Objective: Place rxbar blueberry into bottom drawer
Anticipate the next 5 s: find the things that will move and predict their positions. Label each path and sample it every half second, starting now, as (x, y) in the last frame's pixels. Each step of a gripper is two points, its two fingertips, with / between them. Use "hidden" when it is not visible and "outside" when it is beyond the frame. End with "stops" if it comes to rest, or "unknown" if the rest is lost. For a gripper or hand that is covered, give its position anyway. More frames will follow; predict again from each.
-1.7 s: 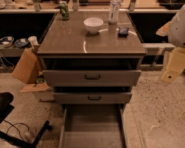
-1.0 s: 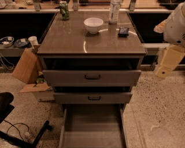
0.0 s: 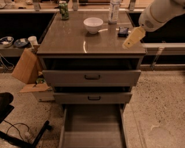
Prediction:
robot gripper with yellow fingers: (125, 47)/(127, 45) (119, 41)/(122, 40) (116, 39)/(120, 37) (112, 37)/(118, 35) (108, 31)/(120, 28) (103, 29)/(126, 26) (103, 29)/(129, 28) (104, 30)/(130, 30) (108, 32)/(131, 32) (108, 31)/(132, 32) (109, 31)/(132, 32)

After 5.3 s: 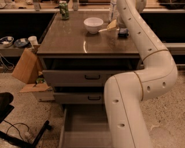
dark blue rxbar: (123, 32) (123, 32) (122, 32) (119, 32) (117, 32) (127, 25) (136, 19) (143, 24) (146, 28) (146, 30) (146, 32)
robot gripper with yellow fingers: (108, 30)/(132, 31) (110, 32)/(129, 32) (111, 32)/(127, 32) (112, 32)/(125, 32) (113, 32)/(122, 32) (122, 26)/(132, 25) (131, 20)/(141, 18) (136, 26)/(148, 24) (138, 30)/(150, 27) (138, 32)/(150, 29) (139, 34)/(151, 31)

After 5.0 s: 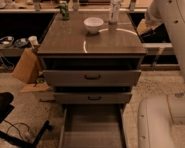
dark blue rxbar: (146, 32) (156, 37) (169, 50) (181, 67) (184, 74) (182, 79) (173, 91) (160, 115) (153, 124) (143, 129) (127, 127)
robot gripper with yellow fingers: (139, 34)/(151, 31) (148, 40)/(159, 35) (162, 53)/(172, 48) (176, 69)/(184, 65) (179, 76)/(184, 72) (176, 81)/(182, 77) (167, 92)/(174, 90) (156, 114)/(162, 113) (149, 122)/(155, 123) (139, 126)/(144, 129) (123, 123)/(127, 127)

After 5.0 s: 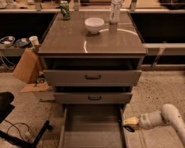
dark blue rxbar: (127, 127) (112, 125) (103, 125) (96, 124) (93, 122) (93, 119) (94, 116) (95, 118) (94, 121) (93, 123) (93, 123)
robot gripper with yellow fingers: (123, 123)/(127, 127) (108, 122)/(113, 126) (100, 122)/(104, 125) (93, 121)/(97, 125) (90, 119)/(95, 123) (90, 116)/(94, 120) (90, 113)/(95, 116) (92, 111)/(96, 118) (89, 109)/(98, 119) (88, 107)/(99, 119) (89, 106)/(101, 117)

